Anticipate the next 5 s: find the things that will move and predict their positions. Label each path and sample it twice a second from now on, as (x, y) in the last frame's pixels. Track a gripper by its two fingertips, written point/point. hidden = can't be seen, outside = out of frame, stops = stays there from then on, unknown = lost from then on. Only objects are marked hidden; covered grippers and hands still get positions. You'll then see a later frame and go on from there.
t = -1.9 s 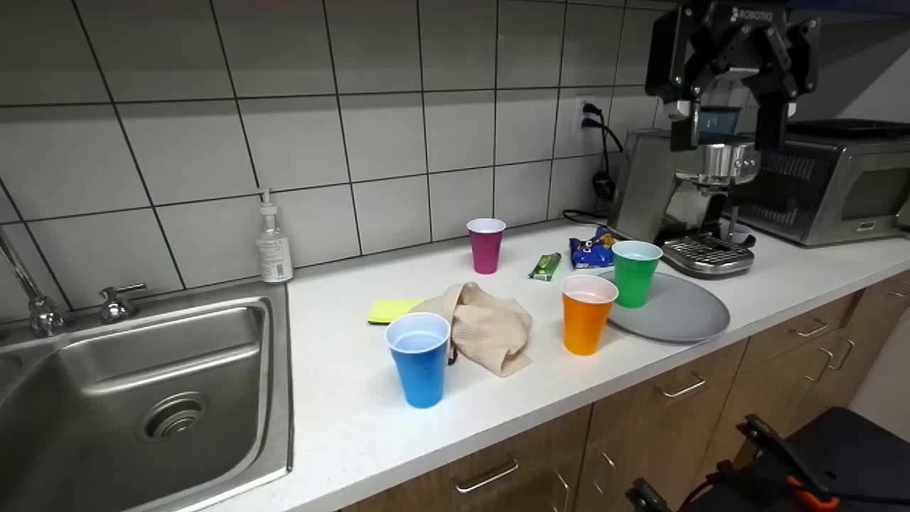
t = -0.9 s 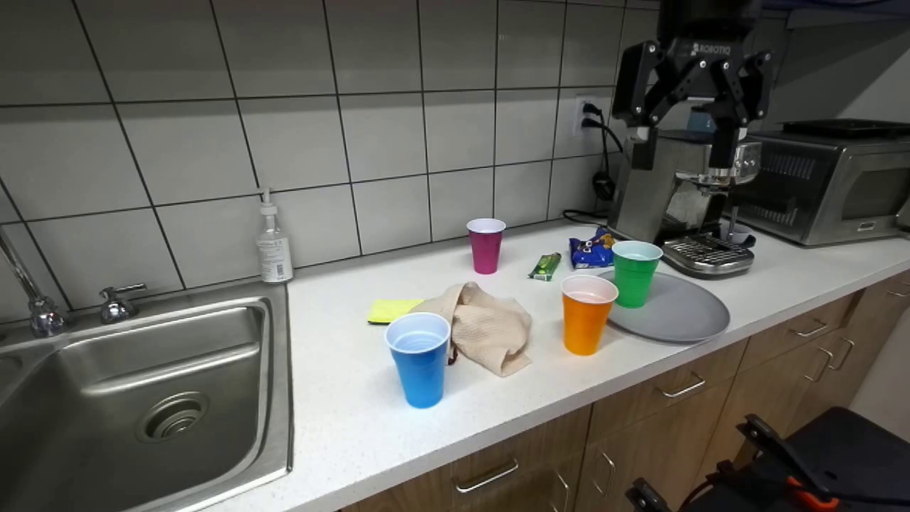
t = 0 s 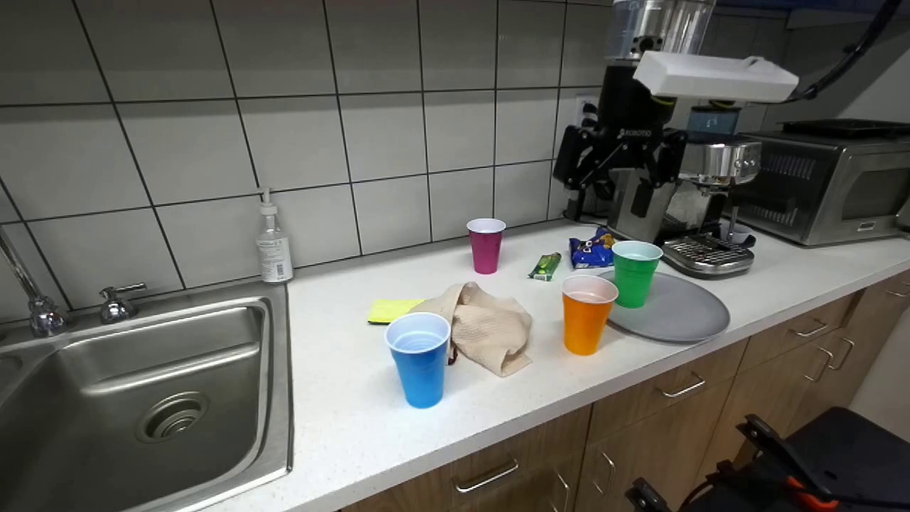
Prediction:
gripper: (634, 213)/(577, 219) (606, 239)/(554, 247) (582, 242)/(536, 253) (563, 234)/(520, 243) (548, 222)/(506, 229) (547, 222)/(505, 229) (547, 222)/(507, 230) (541, 223)/(502, 233) (529, 224)/(491, 233) (513, 225)/(477, 234) (499, 223)/(465, 232)

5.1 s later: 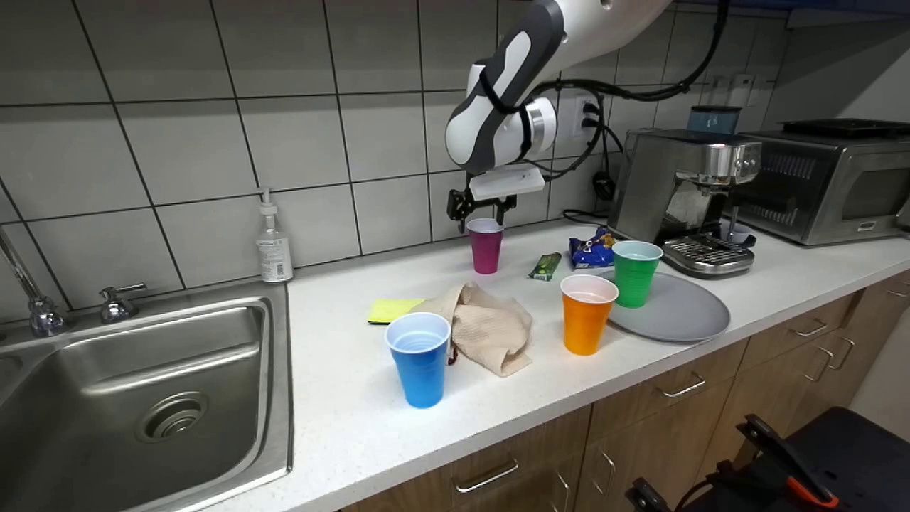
gripper: (498, 224)/(463, 233) (493, 226)/(460, 235) (492, 230)/(459, 239) (484, 235)/(465, 240) (475, 238)/(473, 239) (473, 239)/(472, 240) (475, 241)/(474, 242) (481, 239)/(480, 240) (481, 239)/(479, 239) (481, 230)/(479, 231) (482, 228)/(480, 229)

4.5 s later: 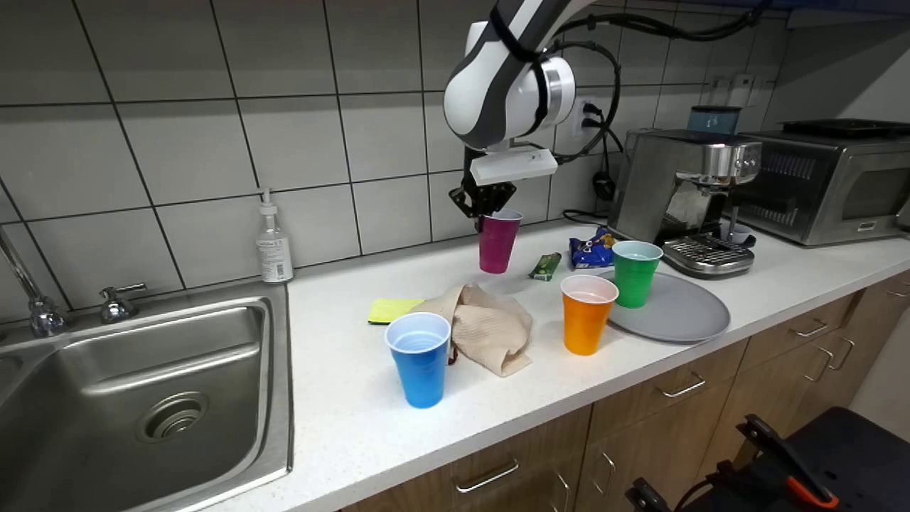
magenta plastic cup: (498, 242) (500, 237) (503, 232) (519, 229) (535, 225) (553, 230) (571, 236) (582, 241) (591, 245) (599, 250) (598, 256)
gripper: (481, 230)/(479, 230) (482, 228)/(480, 229) (486, 219)/(485, 219) (499, 213)/(498, 214) (516, 211)/(514, 211) (535, 211)/(533, 212) (550, 219)/(548, 219) (562, 229)/(560, 229) (572, 235)/(570, 235) (577, 235)/(575, 235) (581, 242)/(579, 243)

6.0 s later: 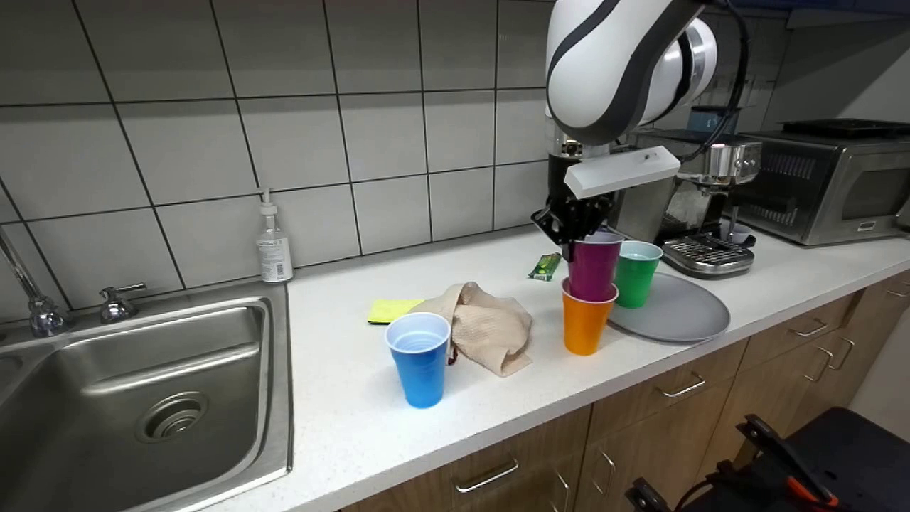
magenta plastic cup: (593, 267) (583, 273) (575, 278) (574, 279) (579, 279) (583, 282) (586, 284) (588, 289) (587, 299) (586, 309) (586, 310)
gripper: (571, 259)/(569, 259) (562, 260)/(560, 261) (553, 268)/(551, 269) (552, 270)/(550, 270) (557, 271)/(555, 272) (560, 275)/(558, 276) (563, 277)/(561, 278) (566, 278)/(564, 279) (579, 271)/(553, 282) (595, 258)/(550, 274) (612, 242)/(564, 254)

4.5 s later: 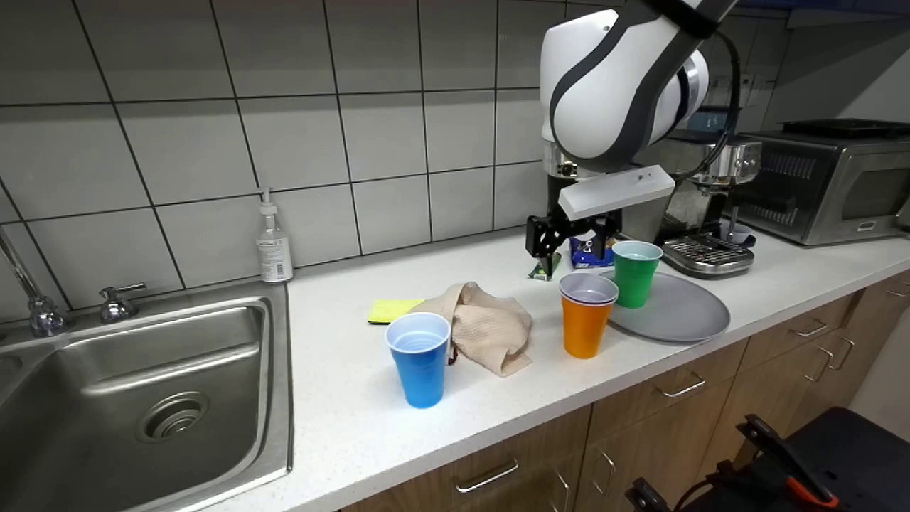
green plastic cup: (634, 273) (634, 273) (634, 273) (634, 273) (634, 273) (634, 273) (634, 273) (634, 273) (634, 273) (633, 270) (628, 255)
gripper: (596, 257)/(550, 273) (613, 241)/(565, 253) (627, 230)/(579, 239) (627, 227)/(581, 234) (626, 229)/(582, 235) (629, 240)/(585, 247) (641, 248)/(595, 255) (642, 253)/(597, 259) (630, 260)/(601, 263) (617, 261)/(615, 262) (614, 252)/(612, 252)

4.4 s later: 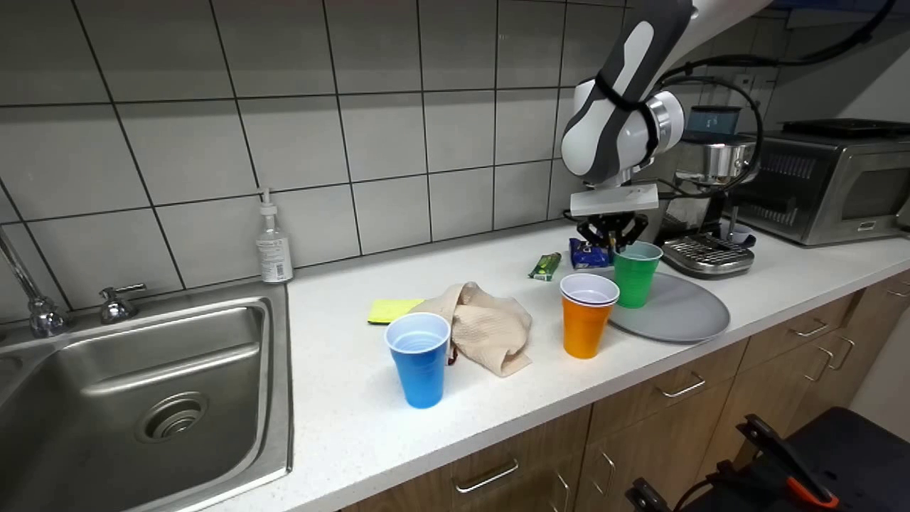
green plastic cup: (634, 273) (629, 258) (623, 242) (612, 227) (596, 213) (584, 210) (583, 220) (588, 232) (595, 242) (601, 251) (600, 258)
gripper: (620, 261)/(612, 262) (616, 256)/(614, 256) (606, 232)/(604, 232) (597, 212)/(594, 212) (576, 196)/(574, 196) (562, 195)/(560, 195) (561, 207)/(558, 207) (564, 221)/(562, 222) (575, 234)/(572, 234) (579, 239)/(577, 240) (580, 246)/(578, 247)

